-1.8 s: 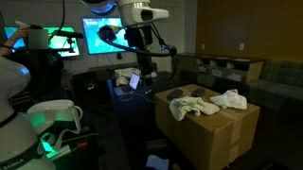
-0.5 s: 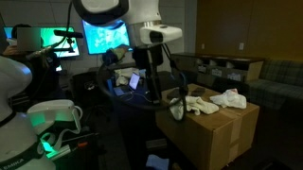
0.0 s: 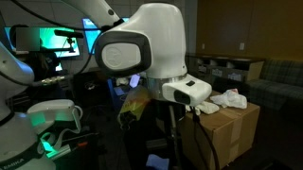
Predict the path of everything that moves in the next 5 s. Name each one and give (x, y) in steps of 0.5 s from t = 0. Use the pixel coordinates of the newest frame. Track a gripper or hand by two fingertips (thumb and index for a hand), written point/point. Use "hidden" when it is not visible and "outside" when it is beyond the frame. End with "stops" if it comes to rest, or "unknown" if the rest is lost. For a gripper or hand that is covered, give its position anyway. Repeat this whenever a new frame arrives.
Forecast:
red radish plush toy: hidden hidden hidden hidden hidden hidden hidden hidden hidden (223, 124) (211, 99)
gripper: (176, 163)/(171, 137) outside/(181, 163) outside outside outside outside outside outside outside (246, 164)/(242, 161) (227, 98)/(225, 98)

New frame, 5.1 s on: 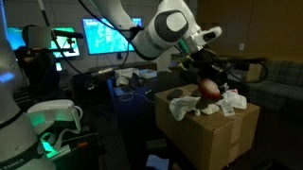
red radish plush toy: (208, 93) (190, 74) (192, 82) (200, 94) (205, 97) stops
cream cloth: (193, 107) (193, 107) (193, 107) (193, 107) (193, 107) (193, 107) (193, 107) (193, 107) (193, 108) (193, 108) (200, 111)
human hand: outside (66, 40)/(70, 40) (73, 46)/(78, 46) (73, 48)/(77, 48) (63, 39)/(68, 39) (50, 47)/(54, 47) (45, 53)/(49, 53) (51, 53)/(56, 54) (52, 53)/(57, 54) (44, 47)/(49, 48) (31, 41)/(37, 42)
gripper: (223, 92)/(221, 91) (202, 70)/(200, 70) (202, 79)/(201, 79) (213, 95)/(210, 95) (219, 94)/(209, 93) (216, 84)/(202, 83) (203, 98)/(188, 95) (196, 105)/(181, 102) (191, 109)/(180, 107) (187, 108)/(183, 108) (195, 108)/(192, 107)

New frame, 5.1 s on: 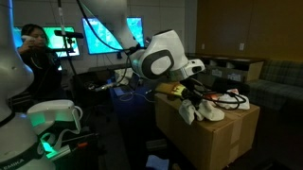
cream cloth: (201, 111) (211, 143) (208, 168) hidden hidden hidden hidden hidden hidden hidden hidden
human hand: (29, 40)/(35, 42) (23, 47)/(29, 49) outside outside outside (52, 40)/(56, 41) (65, 39)/(69, 39) (76, 40)/(80, 41) (82, 41)/(86, 42) (85, 45)/(89, 46) (86, 50)/(90, 51)
gripper: (197, 109)/(194, 108) (216, 143)/(211, 140) outside outside outside (261, 167)/(243, 149) (244, 98)/(231, 96) (228, 74)/(217, 76) (235, 75)/(221, 76) (240, 87)/(224, 86) (238, 96)/(222, 93)

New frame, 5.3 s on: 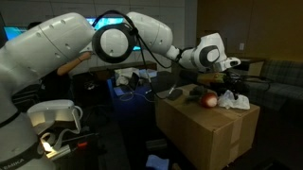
white plastic bag: (234, 101) (235, 101) (237, 101) (244, 94) (252, 86) (276, 75) (283, 78) (274, 100) (245, 136) (211, 166) (197, 167)
human hand: (87, 52)/(91, 53) outside outside outside outside outside outside outside outside (31, 62)/(37, 64) (35, 66)/(41, 68)
gripper: (237, 99)/(221, 97) (239, 105)/(223, 102) (236, 103)/(229, 102) (235, 99)/(234, 99) (248, 89)/(246, 89) (273, 78)/(270, 79) (281, 82)/(278, 82) (267, 103)/(264, 103) (237, 137)/(234, 135) outside outside

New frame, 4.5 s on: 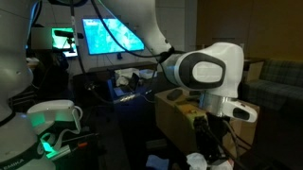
white plastic bag: (212, 166) (198, 167) (184, 168) (184, 166) (184, 166) (183, 167) (185, 167) (183, 165) (182, 165) (184, 165) (186, 166)
human hand: (31, 61)/(36, 63) (35, 66)/(40, 68) (39, 70)/(44, 72) (41, 69)/(47, 71) outside outside outside outside outside outside outside
gripper: outside outside outside (182, 168)/(179, 166) (187, 168)/(176, 159) outside/(172, 157) outside/(168, 157) outside/(158, 158) outside/(150, 161) outside/(150, 165) outside

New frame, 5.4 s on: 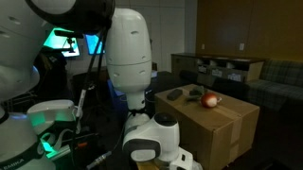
white plastic bag: (187, 167) hidden hidden hidden hidden hidden hidden hidden hidden (179, 163) (178, 163)
brown plush toy: hidden hidden hidden hidden hidden hidden hidden hidden hidden (211, 137) (214, 110)
human hand: outside outside outside outside outside outside outside outside (28, 44)/(33, 46) (40, 37)/(46, 39) (49, 36)/(54, 38)
gripper: outside outside outside outside outside outside outside outside (197, 165)/(195, 163) (210, 133)/(207, 132) (213, 106)/(211, 105)

